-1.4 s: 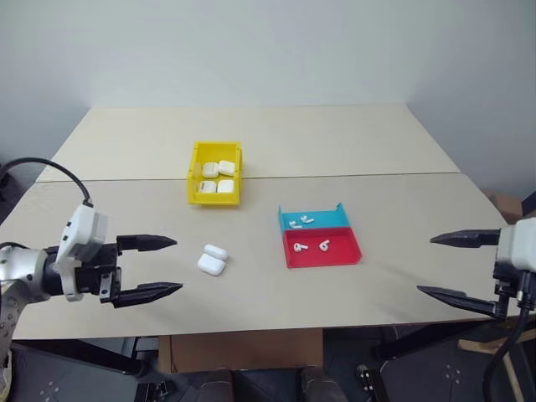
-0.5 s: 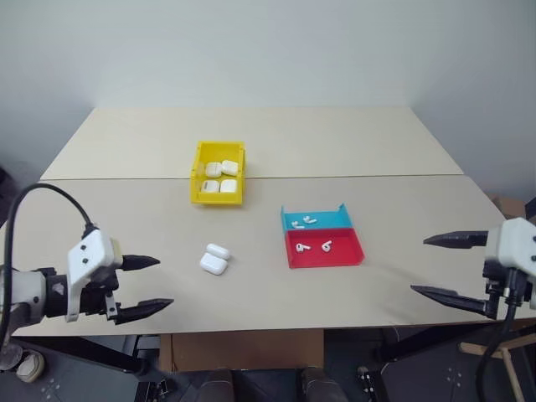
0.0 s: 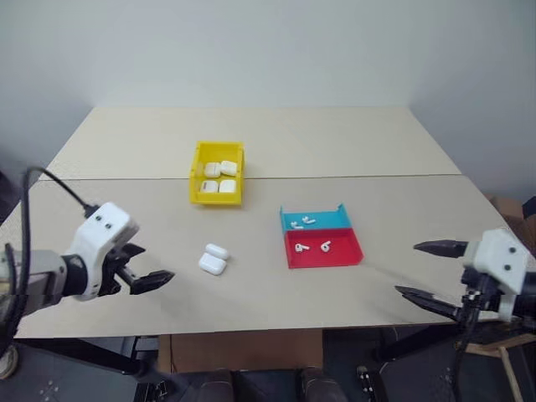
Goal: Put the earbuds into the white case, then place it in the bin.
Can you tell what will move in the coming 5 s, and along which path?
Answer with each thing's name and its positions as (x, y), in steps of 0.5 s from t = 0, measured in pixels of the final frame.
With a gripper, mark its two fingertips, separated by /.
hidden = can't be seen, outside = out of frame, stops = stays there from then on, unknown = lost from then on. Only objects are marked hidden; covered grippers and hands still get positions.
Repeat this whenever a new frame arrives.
white earbud charging case: (214, 260) (216, 260) (219, 260) (221, 260) (222, 260) (224, 260) (235, 254) (252, 244) (262, 238) stops
left gripper: (146, 250)/(175, 274) (169, 251)/(196, 273) (191, 253)/(217, 273) (207, 254)/(230, 272) (209, 256)/(231, 271) (212, 258)/(232, 271) (211, 257)/(229, 270) (208, 255)/(224, 269) (201, 246)/(215, 262) (225, 231)/(228, 253) (248, 216)/(240, 244)
right gripper: (413, 247)/(394, 286) (420, 246)/(401, 284) (426, 244)/(407, 282) (431, 246)/(412, 282) (434, 249)/(414, 285) (437, 252)/(416, 288) (436, 253)/(415, 289) (436, 254)/(414, 289) (436, 251)/(414, 285) (431, 249)/(406, 283) (426, 247)/(398, 280)

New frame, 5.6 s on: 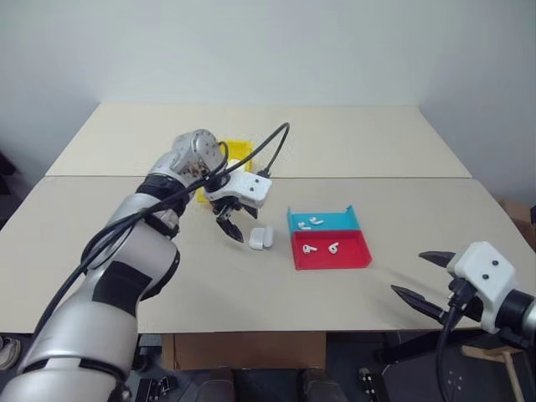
white earbud charging case: (262, 238) (262, 238) (262, 238) (262, 238) (259, 236) (251, 230) (240, 226) (238, 234) (227, 242) (223, 261) (223, 261)
left gripper: (257, 219)/(243, 243) (260, 221)/(250, 245) (260, 226)/(250, 250) (262, 227)/(255, 252) (260, 226)/(255, 250) (253, 220)/(251, 248) (244, 213)/(247, 249) (241, 222)/(252, 255) (233, 229)/(243, 264) (230, 247)/(237, 285) (230, 245)/(238, 283)
right gripper: (418, 255)/(390, 286) (413, 260)/(384, 291) (410, 263)/(381, 291) (412, 266)/(383, 294) (413, 269)/(384, 298) (410, 257)/(385, 290) (402, 229)/(386, 268) (355, 222)/(360, 263) (337, 224)/(343, 250) (322, 229)/(334, 250) (320, 234)/(330, 250)

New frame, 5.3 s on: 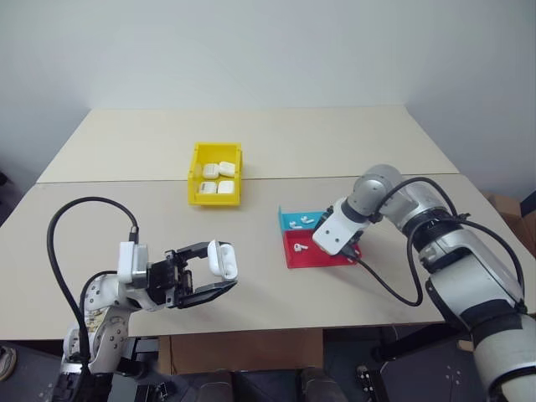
white earbud charging case: (223, 260) (223, 259) (223, 259) (224, 260) (224, 258) (228, 227) (258, 212) (271, 217) stops
white earbud: hidden hidden hidden hidden hidden (321, 189) (319, 156) (293, 175) (282, 194) (279, 204) (280, 209)
left gripper: (229, 245)/(238, 282) (230, 244)/(239, 281) (229, 244)/(238, 281) (230, 245)/(239, 281) (229, 243)/(240, 278) (232, 213)/(246, 249) (264, 199)/(274, 237) (276, 202)/(284, 244) stops
right gripper: (318, 237)/(328, 250) (317, 240)/(325, 250) (319, 241)/(324, 249) (319, 243)/(324, 249) (318, 239)/(322, 246) (317, 195)/(318, 209) (317, 146)/(311, 164) (288, 166)/(284, 184) (277, 185)/(274, 203) (275, 195)/(272, 214) (276, 190)/(272, 217)

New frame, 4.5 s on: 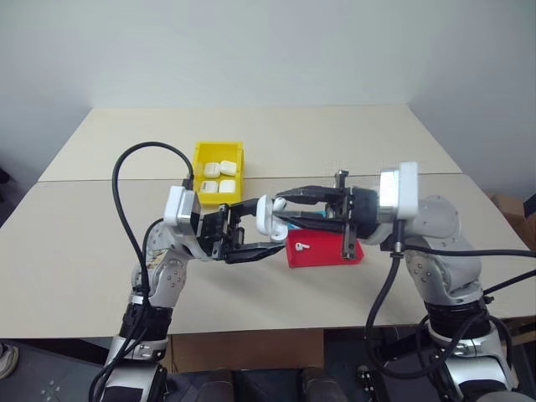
white earbud charging case: (272, 218) (273, 219) (244, 237) (226, 258) (223, 259) (226, 258) stops
white earbud: (279, 204) (280, 209) (250, 229) (232, 249) stops
left gripper: (277, 202)/(286, 245) (278, 203)/(286, 245) (248, 222)/(255, 261) (233, 241)/(240, 282) stops
right gripper: (275, 195)/(272, 214) (276, 190)/(272, 217) (306, 180)/(301, 203) (303, 195)/(303, 210) (300, 205)/(302, 217) (298, 209)/(301, 220) (297, 211)/(300, 222) stops

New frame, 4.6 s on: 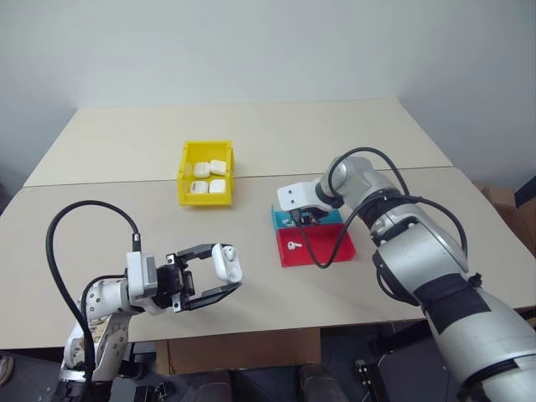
left gripper: (231, 246)/(242, 284) (231, 245)/(242, 282) (231, 244)/(242, 280) (230, 242)/(242, 278) (231, 240)/(242, 276) stops

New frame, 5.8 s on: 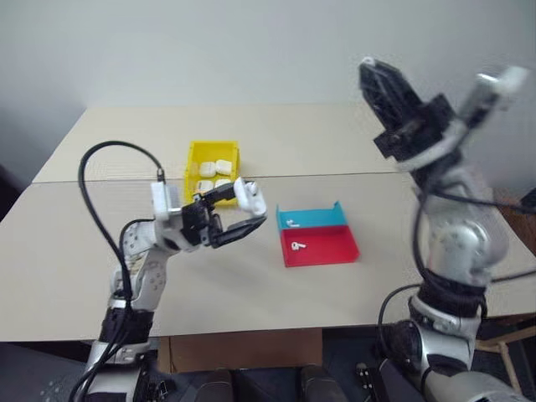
white earbud charging case: (250, 198) (261, 195) (268, 200) (274, 203) (273, 203) (274, 204) (274, 204) (276, 202) (279, 200) (287, 200) (297, 203)
white earbud: (253, 188) (266, 187) (273, 192) (279, 194) (279, 193) (280, 194) (280, 195) (282, 194) (285, 191) (292, 192) (301, 196)
white earbud: (367, 64) (315, 154) (287, 183) (279, 198) (281, 202) (282, 205) (282, 208) (284, 209) (287, 208) (295, 209) (305, 211)
left gripper: (250, 184)/(266, 218) (262, 183)/(277, 219) (270, 188)/(283, 224) (276, 190)/(288, 227) (276, 190)/(288, 227) (276, 191)/(289, 228) (276, 191)/(288, 229) (279, 189)/(290, 227) (282, 186)/(294, 225) (291, 187)/(301, 224) (300, 190)/(308, 224)
right gripper: (373, 59)/(361, 65) (320, 146)/(311, 156) (290, 175)/(283, 187) (283, 190)/(276, 202) (283, 195)/(276, 207) (284, 197)/(277, 210) (285, 199)/(277, 216) (298, 188)/(291, 204) (319, 167)/(315, 178) (308, 155)/(306, 162) (271, 157)/(271, 162)

